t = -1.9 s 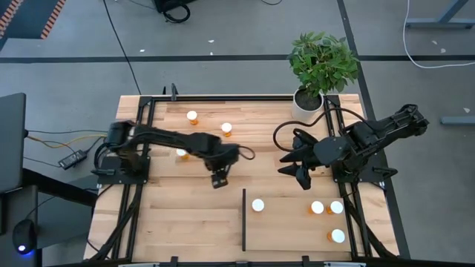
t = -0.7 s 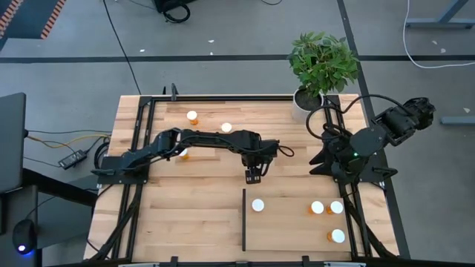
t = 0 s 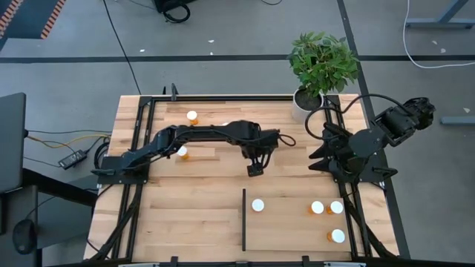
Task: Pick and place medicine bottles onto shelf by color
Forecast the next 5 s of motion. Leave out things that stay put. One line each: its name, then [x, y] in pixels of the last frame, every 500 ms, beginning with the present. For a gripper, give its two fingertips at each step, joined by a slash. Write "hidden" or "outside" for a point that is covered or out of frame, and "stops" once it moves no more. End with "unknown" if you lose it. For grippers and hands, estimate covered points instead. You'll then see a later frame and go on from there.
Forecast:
robot's left gripper: [253, 153]/[256, 169] [242, 152]/[245, 167] [213, 149]/[218, 163] [192, 149]/[197, 162] [192, 145]/[198, 156] [195, 144]/[201, 154] stops
robot's right gripper: [308, 168]/[309, 158] [300, 169]/[302, 157] [281, 169]/[283, 157] [254, 171]/[258, 156] [252, 174]/[256, 159] [250, 174]/[254, 159] [254, 174]/[258, 162] [251, 174]/[255, 163] [253, 173]/[256, 163] [265, 171]/[270, 161] [280, 188]/[285, 178]

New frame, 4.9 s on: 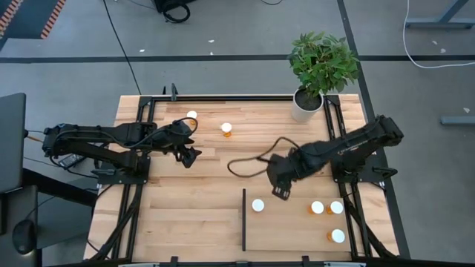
robot's left gripper: [194, 142]/[201, 152] [194, 142]/[202, 152] [195, 142]/[202, 152] [194, 142]/[202, 152] [194, 142]/[202, 152] [194, 142]/[202, 152] [195, 142]/[202, 152] [195, 142]/[202, 152] [188, 144]/[195, 154] [175, 145]/[183, 155] [174, 146]/[183, 155]
robot's right gripper: [278, 183]/[283, 172] [291, 211]/[297, 200] [310, 234]/[312, 221] [318, 243]/[318, 229] [315, 242]/[316, 229] [315, 241]/[317, 226] [318, 240]/[320, 225] [319, 233]/[321, 218] [278, 185]/[284, 172] [244, 149]/[250, 139] [224, 133]/[230, 122]

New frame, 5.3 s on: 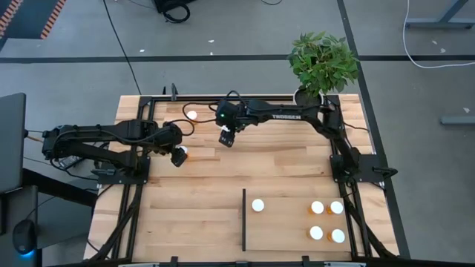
robot's right gripper: [224, 135]/[229, 125] [224, 134]/[229, 124] [223, 130]/[229, 120] [223, 131]/[229, 122] [224, 130]/[230, 121] [226, 133]/[232, 123] [227, 134]/[235, 124] [228, 134]/[234, 125] [229, 135]/[234, 127] [235, 148]/[240, 140] [255, 155]/[261, 145]

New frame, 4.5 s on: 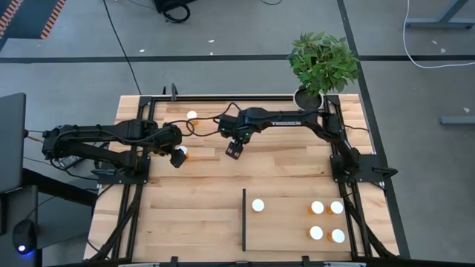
robot's right gripper: [235, 148]/[240, 140] [255, 155]/[261, 145] [277, 191]/[284, 181] [288, 211]/[297, 202] [287, 211]/[295, 203] [287, 210]/[296, 202] [286, 212]/[298, 203] [283, 214]/[294, 205] [284, 208]/[295, 199] [296, 218]/[306, 207] [296, 218]/[305, 207]

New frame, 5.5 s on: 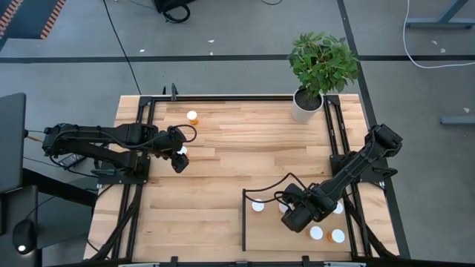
robot's left gripper: [180, 150]/[188, 160] [177, 151]/[185, 161] [165, 145]/[174, 156] [170, 151]/[178, 161] [175, 147]/[184, 158] [179, 149]/[188, 160] [182, 151]/[189, 159] [192, 152]/[198, 159] [211, 148]/[216, 156] [240, 150]/[243, 159] [252, 155]/[254, 165]
robot's right gripper: [290, 213]/[300, 203] [290, 215]/[299, 203] [265, 187]/[274, 175] [253, 170]/[261, 158] [254, 170]/[262, 157] [253, 166]/[262, 154] [254, 166]/[262, 154] [260, 165]/[269, 153] [272, 152]/[282, 141] [285, 154]/[295, 144] [291, 157]/[302, 147]

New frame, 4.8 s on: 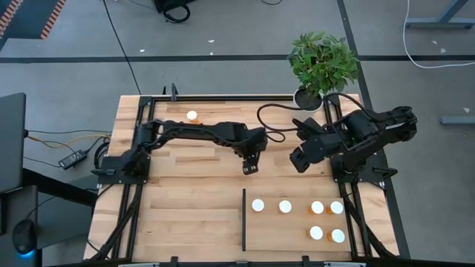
robot's left gripper: [252, 153]/[254, 163] [252, 155]/[254, 166] [250, 153]/[253, 165] [247, 147]/[251, 162] [223, 144]/[227, 156] [195, 149]/[203, 159] [193, 154]/[200, 164] stops
robot's right gripper: [290, 156]/[301, 146] [291, 156]/[302, 146] [291, 155]/[301, 145] [290, 153]/[299, 141] [284, 150]/[293, 138] [255, 162]/[259, 148] [250, 168]/[253, 154] stops

